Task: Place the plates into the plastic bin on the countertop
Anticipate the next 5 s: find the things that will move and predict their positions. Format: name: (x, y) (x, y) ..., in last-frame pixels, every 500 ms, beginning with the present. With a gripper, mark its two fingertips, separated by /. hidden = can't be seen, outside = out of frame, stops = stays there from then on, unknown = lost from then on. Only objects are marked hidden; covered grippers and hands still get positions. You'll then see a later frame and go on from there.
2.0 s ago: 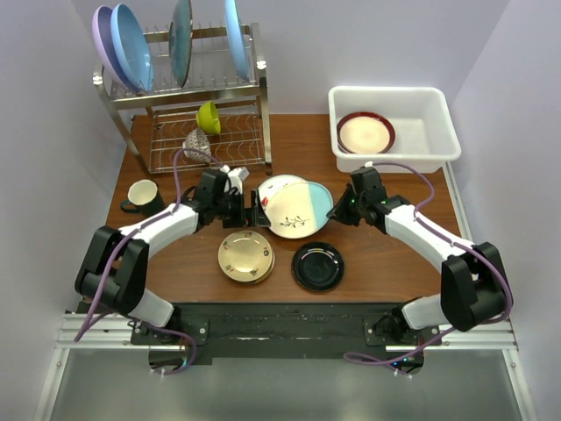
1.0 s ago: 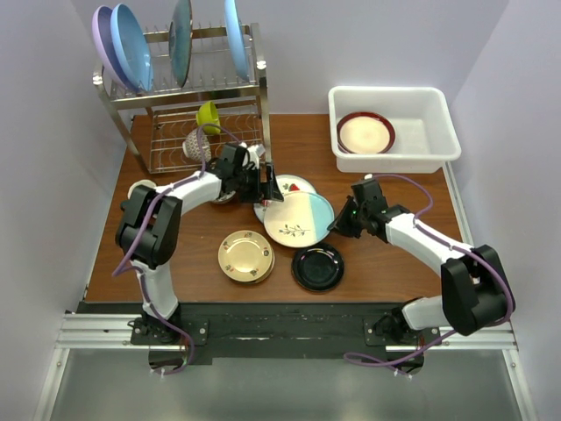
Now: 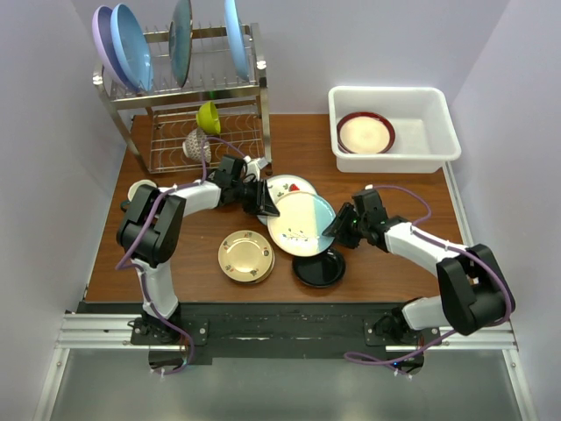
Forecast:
cream and blue plate with twig pattern: (302, 224) (302, 224) (302, 225) (300, 223) (298, 220) (300, 219) (303, 217) (308, 217) (311, 218) (320, 222) (320, 225)
robot's left gripper: (275, 214)/(279, 214) (275, 215)/(279, 214) (275, 215)/(279, 215) (274, 215)/(278, 215) (272, 213)/(275, 212) (273, 210)/(277, 210) (277, 209)/(281, 209) (284, 207)/(288, 207) (287, 206)/(291, 207) (296, 209)/(300, 210) (292, 221)/(296, 222)
robot's right gripper: (323, 233)/(332, 240) (319, 233)/(329, 242) (318, 233)/(326, 240) (318, 232)/(326, 238) (316, 228)/(323, 234) (318, 225)/(323, 230) (320, 226)/(325, 231) (323, 231)/(328, 237) (326, 233)/(330, 238) (336, 240)/(341, 244) (332, 231)/(346, 238)

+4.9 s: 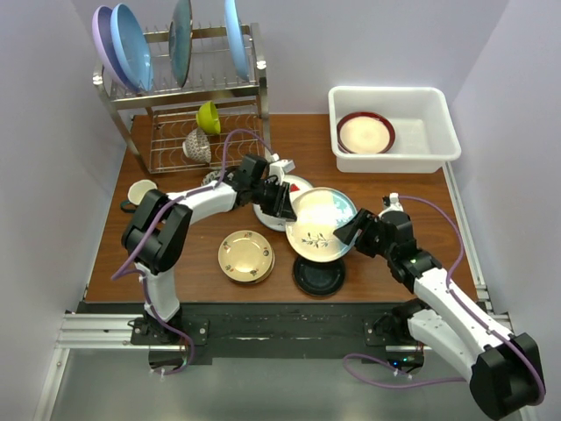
cream and blue plate with twig pattern: (321, 225) (318, 230) (318, 233) (320, 236) (323, 239) (324, 241) (325, 242) (325, 242) (322, 239) (319, 237) (320, 235)
robot's left gripper: (294, 219)/(297, 220) (287, 228)/(291, 229) (286, 233)/(295, 236) (291, 233)/(303, 238) (291, 233)/(304, 239) (294, 231)/(309, 238) (284, 216)/(303, 224) (277, 206)/(299, 217) (273, 213)/(296, 224) (270, 218)/(292, 228) (266, 205)/(289, 215)
robot's right gripper: (332, 232)/(347, 239) (328, 231)/(343, 238) (330, 233)/(343, 240) (331, 241)/(347, 251) (334, 235)/(348, 249) (339, 241)/(353, 258) (341, 247)/(358, 264) (342, 246)/(354, 260) (345, 248)/(348, 250) (348, 247)/(349, 247) (349, 243)/(350, 244)

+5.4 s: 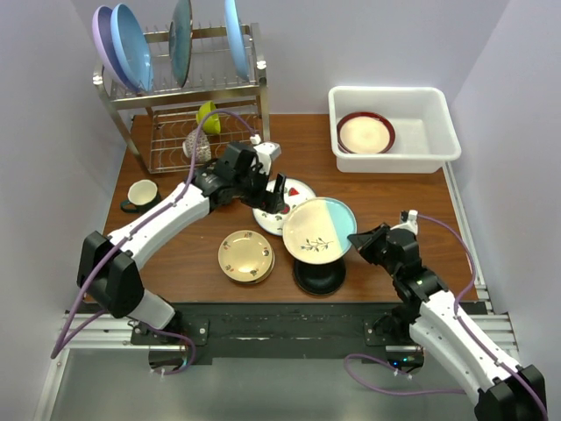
cream and blue plate with twig pattern: (320, 231) (320, 214) (322, 195) (331, 162) (353, 137) (367, 126) (372, 125) (373, 125) (370, 126) (367, 128) (366, 131)
robot's left gripper: (260, 197)/(284, 207) (249, 185)/(274, 193) (246, 185)/(272, 194) (244, 199)/(269, 207) (243, 206)/(268, 215) (242, 211)/(267, 219) (243, 211)/(267, 220) (242, 218)/(266, 226) stops
robot's right gripper: (350, 237)/(351, 237) (351, 220)/(352, 221) (353, 199)/(353, 199) (362, 167)/(363, 168) (383, 148)/(383, 149) (395, 137)/(395, 138) (398, 137)/(398, 138) (397, 137)/(397, 138) (394, 135)/(394, 137) (385, 123)/(389, 137) (379, 121)/(389, 141)

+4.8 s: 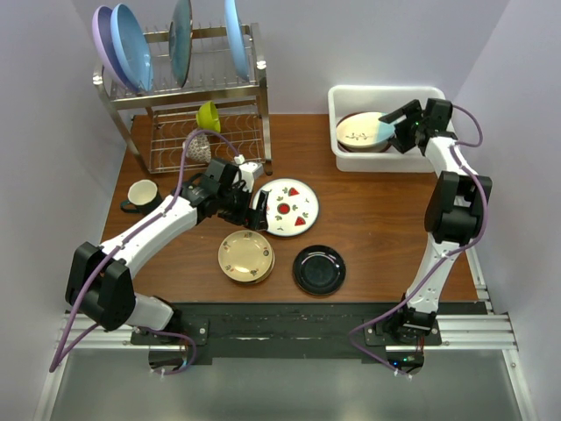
robot's left gripper: (243, 218)/(267, 227) (243, 219)/(266, 227) (242, 219)/(265, 228) (240, 218)/(264, 227) (238, 222)/(262, 231) (242, 222)/(267, 229) (246, 209)/(270, 214) (247, 200)/(271, 203) (248, 203)/(272, 205) (256, 205)/(277, 207) (258, 207)/(279, 209)
robot's right gripper: (380, 120)/(389, 140) (378, 124)/(390, 144) (376, 129)/(388, 151) (376, 129)/(389, 151) (360, 160)/(375, 179) (340, 193)/(355, 211) (320, 205)/(336, 221) (313, 212)/(328, 226) (309, 208)/(323, 222) (306, 204)/(319, 218) (305, 202)/(315, 215)

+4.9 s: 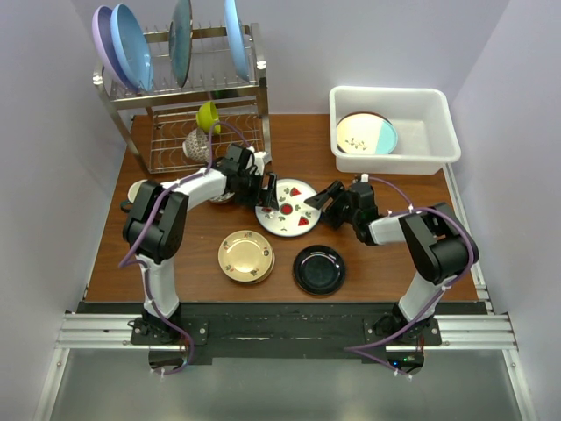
white watermelon-pattern plate: (288, 208) (287, 211) (286, 214) (288, 215) (291, 215) (294, 214) (297, 213) (303, 215) (317, 215) (321, 208) (334, 182)
robot's left gripper: (258, 207)/(279, 209) (258, 207)/(279, 210) (258, 207)/(279, 210) (260, 208)/(281, 211) (264, 209)/(284, 213) (267, 213)/(288, 216) (268, 212)/(289, 217) (266, 200)/(289, 208) (261, 187)/(285, 197) (257, 191)/(282, 201) (252, 200)/(277, 210)
robot's right gripper: (305, 202)/(315, 215) (304, 208)/(313, 219) (303, 218)/(306, 227) (302, 221)/(306, 229) (303, 220)/(306, 226) (305, 221)/(306, 223) (307, 218)/(309, 220) (314, 221)/(317, 223) (328, 222)/(331, 223) (332, 214)/(335, 216) (341, 189)/(344, 191)

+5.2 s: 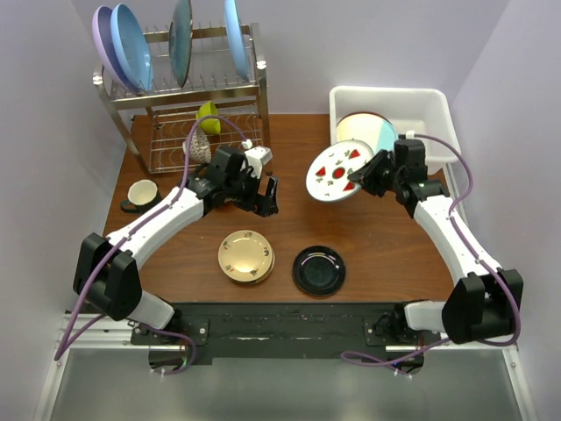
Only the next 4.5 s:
white watermelon-pattern plate: (340, 170) (351, 153) (363, 137) (369, 132) (372, 128) (372, 126) (372, 127) (368, 125) (366, 129) (366, 133)
robot's left gripper: (253, 200)/(277, 210) (250, 210)/(274, 219) (249, 214)/(273, 224) (248, 217)/(272, 227) stops
robot's right gripper: (350, 177)/(353, 179) (362, 162)/(365, 165) (373, 144)/(375, 148) (378, 139)/(379, 143) (380, 135)/(381, 139) (380, 132)/(381, 136) (380, 132)/(381, 135) (375, 125)/(378, 135) (369, 129)/(376, 145) (370, 131)/(382, 151)

